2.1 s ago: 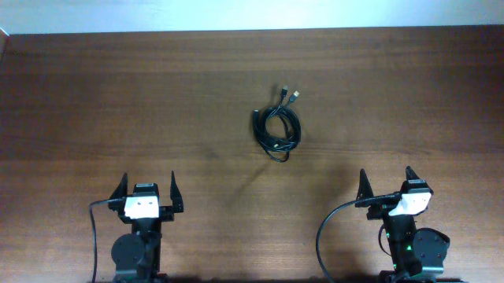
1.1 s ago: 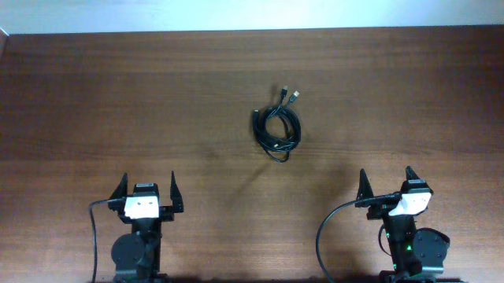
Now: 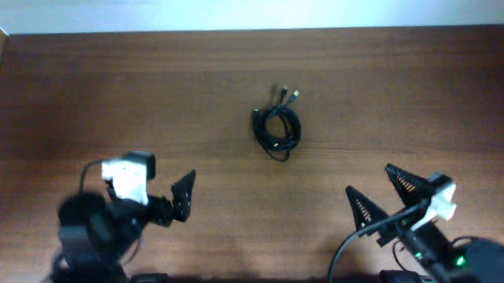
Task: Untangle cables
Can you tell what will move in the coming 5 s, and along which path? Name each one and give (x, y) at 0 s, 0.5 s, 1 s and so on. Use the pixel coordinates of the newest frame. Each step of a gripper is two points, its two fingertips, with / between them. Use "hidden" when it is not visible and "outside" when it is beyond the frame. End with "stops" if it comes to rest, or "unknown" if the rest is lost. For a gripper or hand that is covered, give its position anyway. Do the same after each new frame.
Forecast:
robot's left gripper: (147, 159)/(191, 168) (158, 88)/(197, 87) (167, 74)/(213, 80) (169, 72)/(215, 78) (211, 82)/(246, 87) (239, 113)/(272, 111) (229, 128)/(263, 126) (225, 127)/(259, 121) (225, 129)/(258, 123) (224, 136)/(257, 130) (203, 141)/(235, 132)
robot's right gripper: (351, 184)/(386, 165) (336, 110)/(361, 107) (350, 85)/(394, 85) (354, 97)/(397, 96) (360, 99)/(404, 100) (361, 99)/(405, 100) (360, 99)/(404, 100) (357, 100)/(400, 101) stops

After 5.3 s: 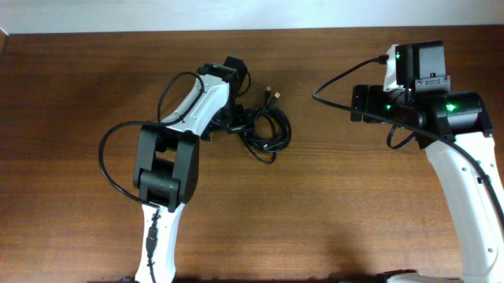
thin black cable: (266, 130) (268, 130) (268, 130) (268, 130) (268, 132) (267, 105) (271, 77) (260, 92) (234, 82) (225, 96) (215, 111)
black cable with black plugs: (266, 128) (268, 128) (268, 128) (268, 128) (268, 130) (263, 97) (263, 71) (256, 81) (237, 70) (234, 99) (231, 128)
black cable with silver USB plug: (268, 127) (269, 127) (269, 127) (269, 127) (270, 129) (266, 96) (266, 71) (257, 79) (237, 68) (234, 99) (231, 131)
robot's left gripper: (212, 139)/(246, 132) (235, 103)/(267, 107) (226, 130)/(260, 130) (226, 133)/(254, 113) (231, 155)/(256, 137) (250, 121)/(250, 121) (242, 59)/(242, 59) (241, 57)/(241, 57) (204, 46)/(205, 46) (204, 42)/(206, 42) (141, 8)/(142, 8)
robot's right gripper: (354, 101)/(395, 102) (353, 100)/(395, 101) (353, 100)/(395, 101) (354, 100)/(395, 102) (354, 100)/(395, 102) (353, 101)/(395, 102) (335, 86)/(373, 86) (265, 103)/(293, 75) (264, 93)/(294, 64) (268, 87)/(268, 87) (256, 86)/(292, 62)

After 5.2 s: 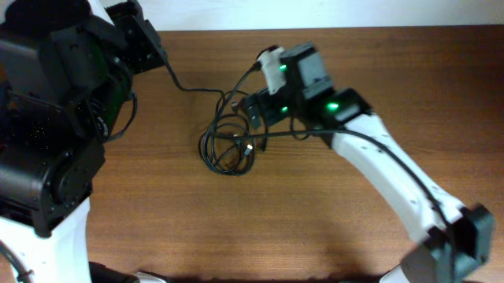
thin black cable: (211, 116) (203, 137) (189, 149) (186, 151) (186, 151) (193, 149) (231, 141) (269, 132) (302, 125) (317, 122) (335, 123)
black cable with black plugs: (230, 140) (227, 141) (229, 138) (231, 137) (231, 137) (234, 133) (253, 113) (272, 93) (301, 81) (370, 98) (390, 102)
black cable with silver USB plug: (229, 143) (226, 146) (227, 146) (228, 146) (228, 146) (232, 141) (256, 118) (280, 94) (315, 77) (394, 90) (406, 98)
robot's left gripper: (134, 8)/(137, 7) (124, 10)/(129, 8) (126, 20)/(131, 18) (127, 29)/(133, 27) (112, 40)/(151, 26) (108, 44)/(155, 27) (113, 50)/(161, 33) (177, 53)/(216, 43) (213, 62)/(245, 56) (213, 63)/(248, 57) (296, 81)/(334, 85)
robot's right gripper: (241, 105)/(274, 87) (216, 135)/(248, 115) (211, 147)/(242, 130) (211, 193)/(231, 165) (214, 196)/(231, 166) (215, 188)/(225, 170) (219, 142)/(219, 142) (316, 36)/(316, 36) outside outside outside

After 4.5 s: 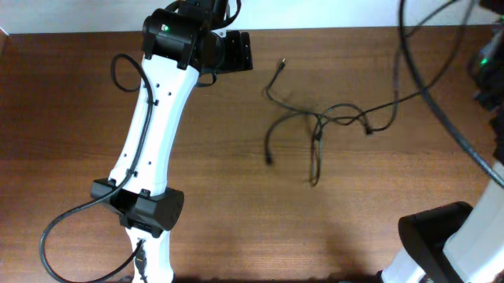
thin black cable: (317, 122) (335, 123) (335, 123) (340, 122) (340, 122) (340, 122) (257, 111) (173, 99) (116, 95) (156, 114) (156, 111)
black cable with black plugs: (370, 98) (390, 102) (390, 104) (391, 104) (392, 105) (392, 105) (405, 116) (419, 127) (410, 132) (328, 124) (302, 145)
black cable with silver USB plug: (394, 90) (406, 98) (406, 98) (409, 98) (413, 99) (413, 99) (427, 113) (441, 127) (428, 133) (322, 123) (288, 151)
robot's left gripper: (213, 63)/(248, 57) (296, 81)/(334, 85) (316, 131)/(350, 135) (333, 136)/(365, 140) (341, 140)/(379, 151) (326, 130)/(363, 138) (335, 157)/(335, 157) (185, 36)/(185, 36) (119, 42)/(119, 42) (129, 47)/(129, 47) (121, 47)/(121, 47)
robot's right gripper: outside outside outside outside outside outside outside outside outside (281, 77)/(281, 77) (258, 81)/(258, 81)

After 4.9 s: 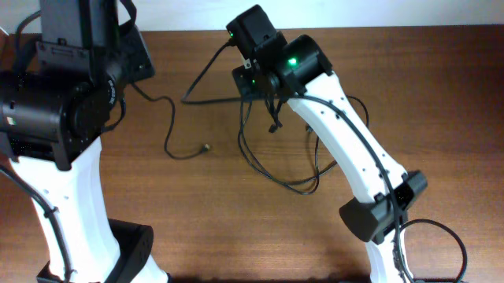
thin black cable: (157, 112) (150, 106) (161, 94) (237, 38) (390, 47) (381, 79) (371, 110) (364, 135) stops
black cable with silver USB plug: (287, 148) (290, 164) stops
robot's left gripper: (122, 47)/(122, 47) (116, 47)/(116, 47) (116, 45)/(116, 45) outside outside outside outside outside (103, 67)/(150, 53) (113, 70)/(158, 57) (114, 75)/(159, 62)
robot's right gripper: (254, 79)/(254, 79) (267, 130)/(272, 128) (264, 44)/(310, 27) (444, 11)/outside (453, 31)/outside (457, 35)/outside (359, 49)/(413, 39) (322, 58)/(364, 48) (347, 57)/(388, 55) (330, 121)/(359, 108) (333, 117)/(350, 108)

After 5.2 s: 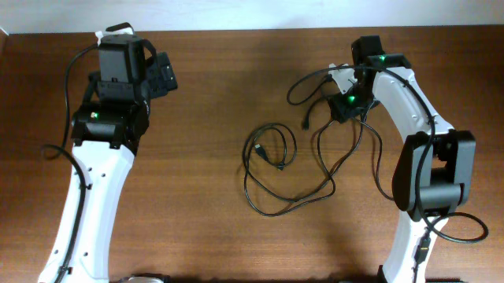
thin black cable: (364, 135) (368, 145) (433, 60) (482, 88) (464, 101) (446, 115) (443, 113) (459, 97) (465, 97) stops
robot's left gripper: (114, 76)/(159, 62) (114, 78)/(159, 65) (113, 80)/(159, 67) (111, 82)/(156, 69) (111, 83)/(157, 70) (112, 84)/(158, 71) (116, 86)/(161, 74) (116, 86)/(161, 74) (116, 86)/(161, 74) (117, 90)/(161, 78) (117, 92)/(161, 81)
robot's right gripper: (333, 116)/(350, 107) (345, 104)/(345, 104) outside outside outside outside (453, 83)/(453, 83) (490, 38)/outside (446, 71)/(482, 89) (462, 106)/(467, 138) (470, 123)/(449, 140)

